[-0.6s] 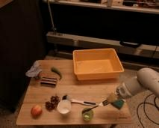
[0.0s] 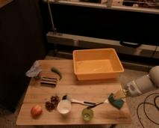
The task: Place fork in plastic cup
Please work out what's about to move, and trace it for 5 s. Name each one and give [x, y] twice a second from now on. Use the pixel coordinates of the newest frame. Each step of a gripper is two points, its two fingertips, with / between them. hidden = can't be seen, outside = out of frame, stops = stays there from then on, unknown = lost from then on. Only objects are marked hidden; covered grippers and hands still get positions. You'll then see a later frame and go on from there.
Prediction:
metal fork: [101, 103] [100, 105] [98, 106] [97, 107] [96, 109] [95, 109] [96, 107] [96, 106] [96, 107] [95, 109] [95, 108]
robot's right gripper: [115, 98]/[114, 98] [114, 99]/[113, 99] [113, 99]/[112, 100] [110, 102]/[108, 102] [107, 103]/[106, 104] [106, 103]/[105, 104] [107, 101]/[106, 101] [108, 100]/[107, 100] [108, 100]/[106, 101] [107, 102]/[106, 102] [107, 101]/[104, 102]

